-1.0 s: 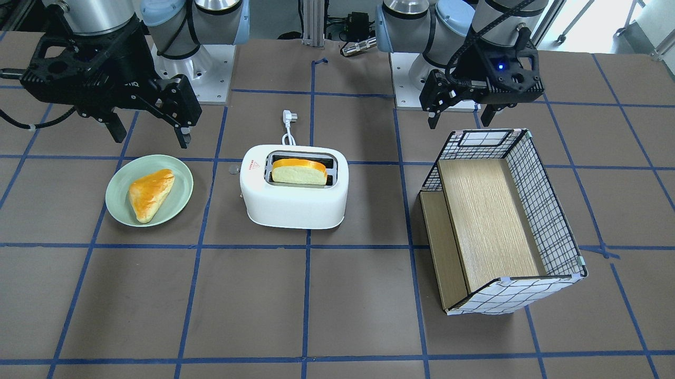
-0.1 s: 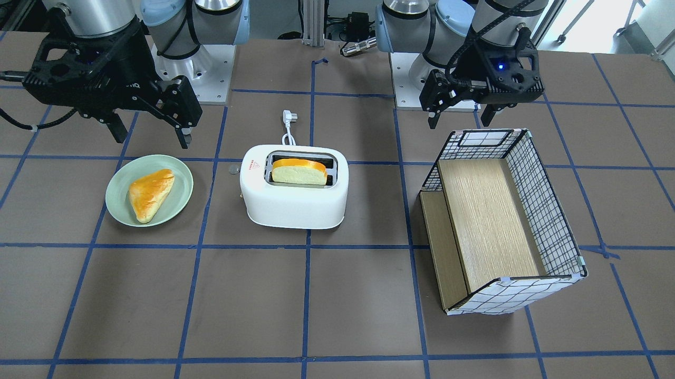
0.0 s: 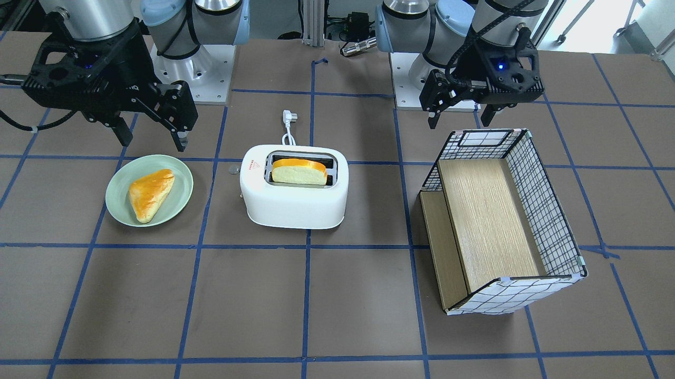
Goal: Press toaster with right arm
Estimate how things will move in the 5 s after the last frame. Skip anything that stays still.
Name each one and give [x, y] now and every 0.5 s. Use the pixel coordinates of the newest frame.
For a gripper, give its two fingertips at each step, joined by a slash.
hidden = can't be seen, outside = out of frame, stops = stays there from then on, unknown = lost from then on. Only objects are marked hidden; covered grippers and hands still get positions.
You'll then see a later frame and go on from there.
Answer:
left gripper: [127, 145]/[181, 151] [157, 145]/[186, 146] [187, 144]/[191, 141] [202, 155]/[205, 152] [217, 166]/[219, 162] [225, 171]/[227, 167] [229, 171]/[231, 167] [232, 171]/[234, 166] [233, 171]/[235, 166] [234, 172]/[236, 168] [235, 177]/[237, 173]

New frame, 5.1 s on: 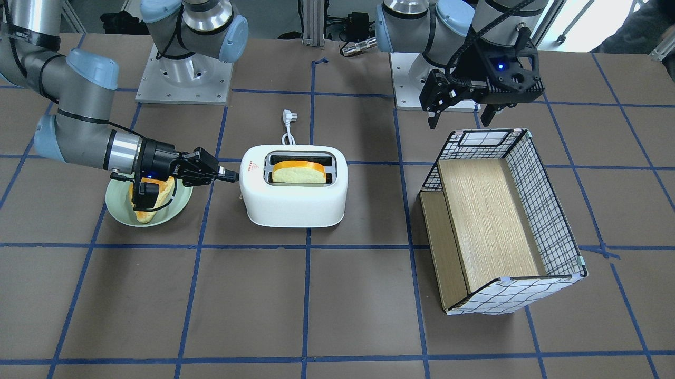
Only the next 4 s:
left gripper: [235, 179]/[237, 175] [236, 182]/[238, 178] [237, 185]/[239, 180] [234, 186]/[236, 182] [229, 187]/[232, 183] [210, 185]/[213, 180] [171, 178]/[175, 173] [152, 161]/[157, 157] [138, 148]/[143, 146]

